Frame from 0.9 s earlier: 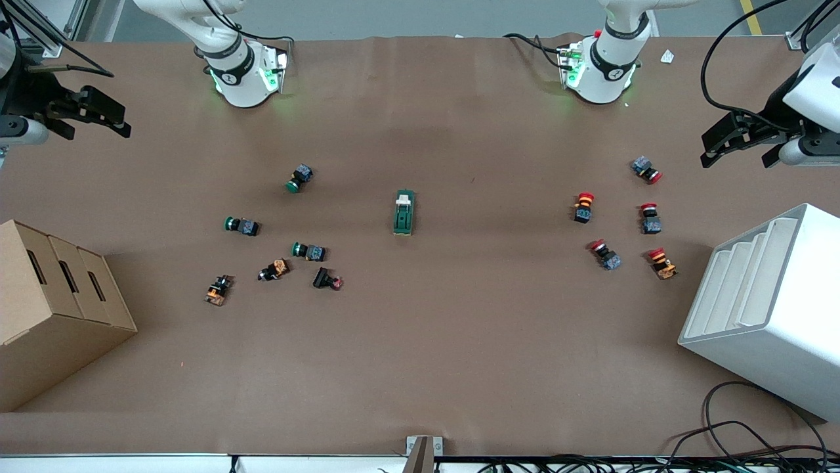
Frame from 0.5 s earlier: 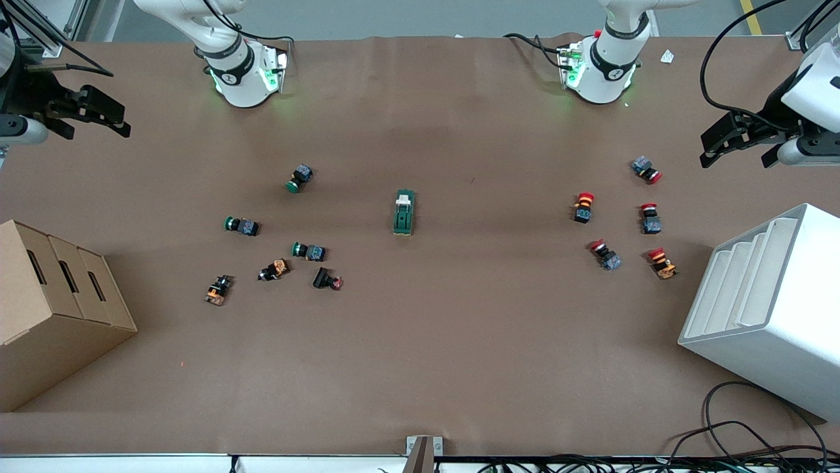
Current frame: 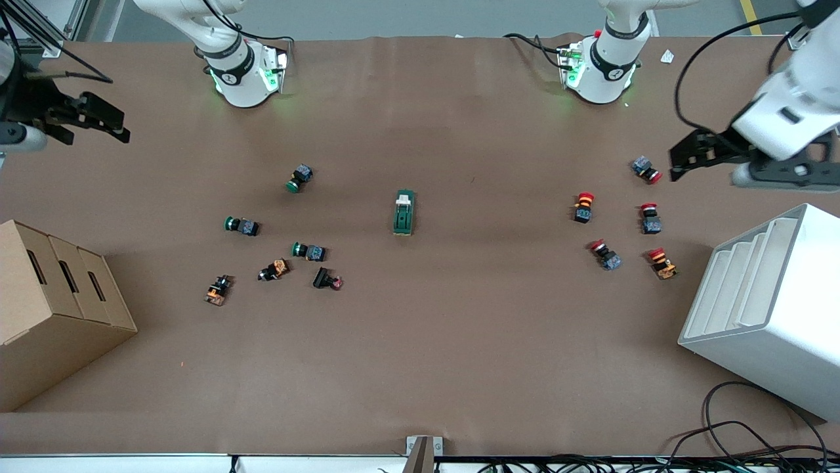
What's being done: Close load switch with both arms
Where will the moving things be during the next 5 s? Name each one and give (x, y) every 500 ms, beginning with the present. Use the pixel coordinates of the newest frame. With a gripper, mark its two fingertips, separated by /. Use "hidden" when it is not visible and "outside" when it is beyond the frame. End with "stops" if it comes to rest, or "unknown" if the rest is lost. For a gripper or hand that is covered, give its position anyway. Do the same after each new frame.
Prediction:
robot's left gripper: (671, 178)/(727, 181) (551, 175)/(601, 174) (449, 175)/(489, 167) (404, 171)/(438, 160) (388, 171)/(420, 164) (391, 182)/(422, 179) (392, 193)/(424, 193) stops
robot's right gripper: (76, 141)/(128, 139) (110, 186)/(156, 186) (130, 200)/(174, 203) (188, 207)/(227, 218) (252, 208)/(284, 223) (325, 192)/(354, 210) (374, 191)/(399, 208) (395, 188)/(419, 206) (402, 195)/(424, 213) (404, 196)/(427, 215) (409, 216)/(432, 235)

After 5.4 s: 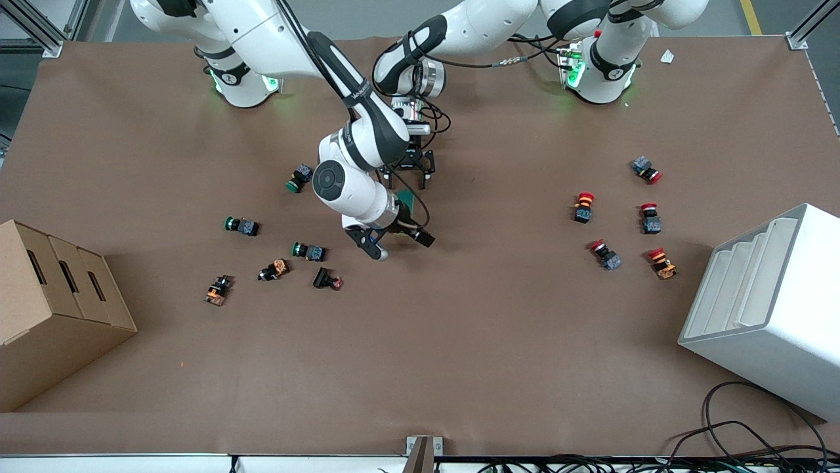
robot's left gripper: (391, 190)/(423, 190) (391, 190)/(423, 190) (391, 190)/(423, 190) (391, 190)/(423, 190) (389, 190)/(421, 185) (386, 192)/(418, 181) (404, 197)/(440, 182) (467, 222)/(512, 205) (554, 248)/(606, 233) (643, 230)/(703, 224) (685, 192)/(745, 195)
robot's right gripper: (408, 221)/(432, 240) (400, 228)/(425, 246) (385, 239)/(411, 256) (295, 250)/(329, 261) (176, 235)/(219, 239) (116, 199)/(162, 199) (103, 192)/(151, 193) (76, 180)/(127, 182) (76, 180)/(127, 182) (76, 162)/(126, 164) (77, 139)/(127, 141)

